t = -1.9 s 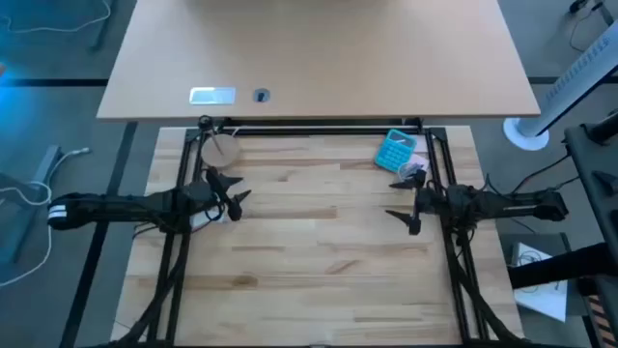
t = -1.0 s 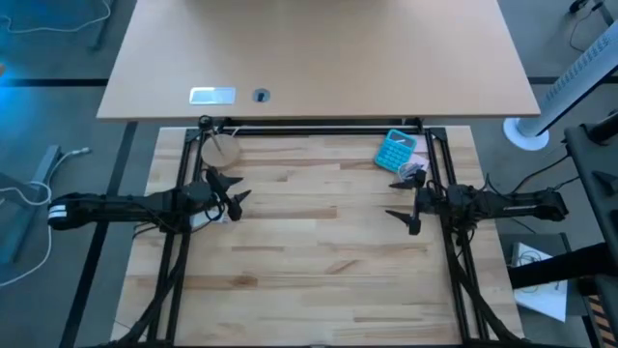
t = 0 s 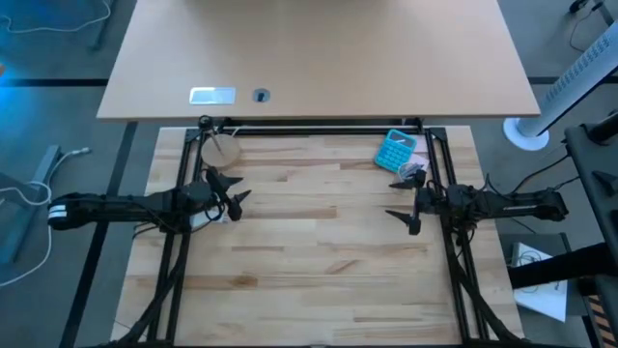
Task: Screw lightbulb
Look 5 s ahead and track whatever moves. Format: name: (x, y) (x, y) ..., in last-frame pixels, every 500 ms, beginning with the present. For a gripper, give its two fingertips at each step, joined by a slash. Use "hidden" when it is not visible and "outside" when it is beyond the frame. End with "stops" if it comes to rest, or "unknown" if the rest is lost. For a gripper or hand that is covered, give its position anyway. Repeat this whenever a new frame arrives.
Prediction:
robot's left gripper: (243, 179)/(251, 190) (243, 179)/(251, 190) (240, 175)/(248, 186) (250, 173)/(255, 181) (230, 147)/(232, 157) (222, 150)/(235, 153) (211, 138)/(225, 138) (204, 125)/(220, 125) (208, 122)/(222, 121) (204, 130)/(217, 129) (207, 122)/(221, 122)

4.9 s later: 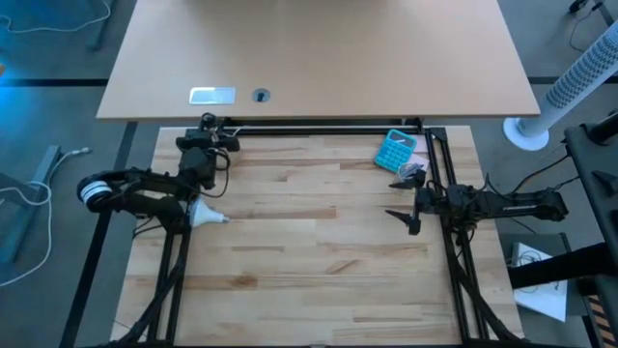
lamp with round wooden base and black socket: (218, 142) (222, 142) (277, 157) (289, 171) (302, 186) (309, 194) stops
robot's left gripper: (207, 122)/(221, 122) (212, 122)/(222, 123) (264, 133)/(271, 138) (307, 157)/(314, 164) (304, 174)/(311, 181) (300, 175)/(310, 187) (260, 190)/(267, 208) (226, 206)/(228, 225) (212, 208)/(212, 226) (217, 208)/(216, 225) (218, 211)/(218, 220)
robot's right gripper: (384, 211)/(387, 187) (384, 211)/(387, 187) (384, 211)/(387, 187) (384, 211)/(387, 187) (384, 211)/(387, 187) (386, 203)/(389, 181) (387, 199)/(387, 175) (359, 223)/(351, 196) (354, 223)/(351, 197) stops

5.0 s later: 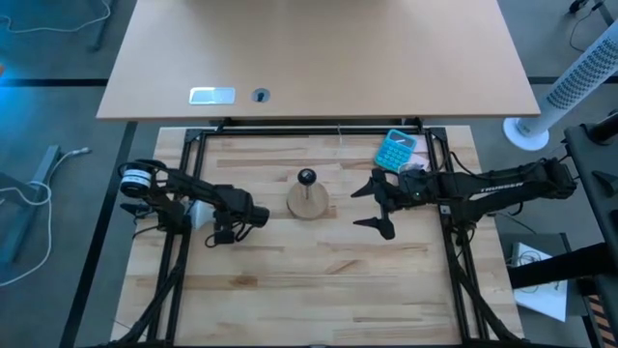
white lightbulb: (207, 215) (235, 224) (266, 235) (297, 248) hidden hidden hidden hidden (305, 251) stops
robot's left gripper: (218, 211)/(218, 220) (246, 216)/(247, 225) (281, 230)/(281, 239) (317, 241)/(318, 250) (324, 242)/(323, 251) (326, 237)/(324, 253) (306, 229)/(308, 248) (287, 229)/(292, 248) (272, 219)/(276, 236) stops
robot's right gripper: (353, 223)/(351, 197) (353, 235)/(346, 211) (348, 229)/(344, 204) (369, 267)/(363, 242) (353, 260)/(354, 236) (347, 264)/(348, 241) (321, 257)/(323, 233) (310, 259)/(313, 236) (310, 262)/(309, 243) stops

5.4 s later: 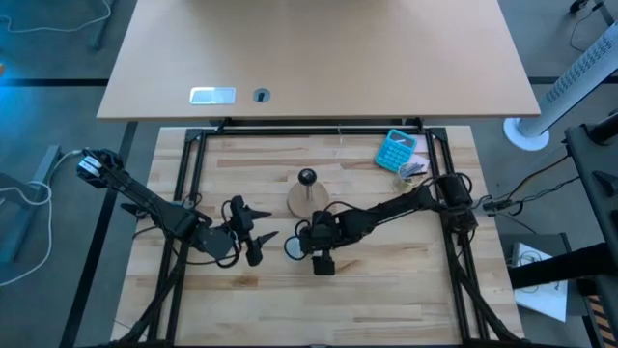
white lightbulb: (302, 247) hidden hidden hidden (286, 187) (294, 167) (302, 160) (308, 162) stops
robot's left gripper: (271, 215)/(278, 232) (271, 214)/(278, 231) (271, 214)/(277, 231) (267, 215)/(272, 232) (258, 205)/(264, 223) (269, 216)/(273, 233) (271, 204)/(277, 219) (276, 201)/(282, 217) (289, 179)/(294, 194) (307, 175)/(308, 189) (311, 173)/(312, 188)
robot's right gripper: (313, 258)/(312, 238) (311, 260)/(311, 241) (310, 257)/(310, 241) (306, 254)/(307, 244) (291, 214)/(292, 202) (289, 176)/(291, 164) (296, 170)/(299, 159) stops

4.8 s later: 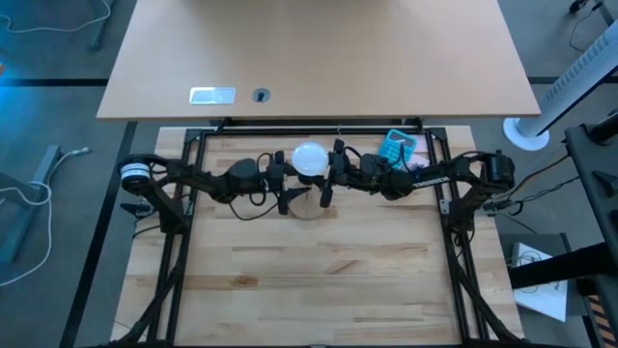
lamp with round wooden base and black socket: (308, 194) (308, 194) (310, 194) (310, 190) (310, 183) (309, 182) stops
white lightbulb: (310, 160) (310, 159) (302, 158) (309, 155) (310, 150) (312, 149) (314, 148) (314, 147) (312, 147) (310, 148) (311, 152)
robot's left gripper: (310, 173)/(312, 188) (312, 174)/(313, 185) (313, 173)/(314, 182) (311, 168)/(313, 177) (313, 162)/(316, 171) (310, 160)/(314, 168) (310, 158)/(315, 166) (309, 158)/(315, 170) (296, 158)/(301, 176) (301, 144)/(303, 163) (306, 145)/(307, 164)
robot's right gripper: (299, 170)/(303, 160) (300, 170)/(303, 159) (297, 169)/(300, 159) (298, 166)/(302, 156) (299, 161)/(303, 151) stops

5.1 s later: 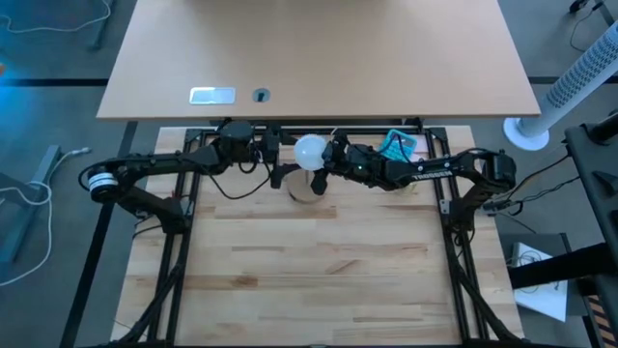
white lightbulb: (311, 153) (308, 151) (305, 145) (303, 140) (302, 138) stops
robot's left gripper: (307, 145)/(307, 164) (311, 144)/(312, 163) (311, 140)/(312, 159) (310, 139)/(311, 152) stops

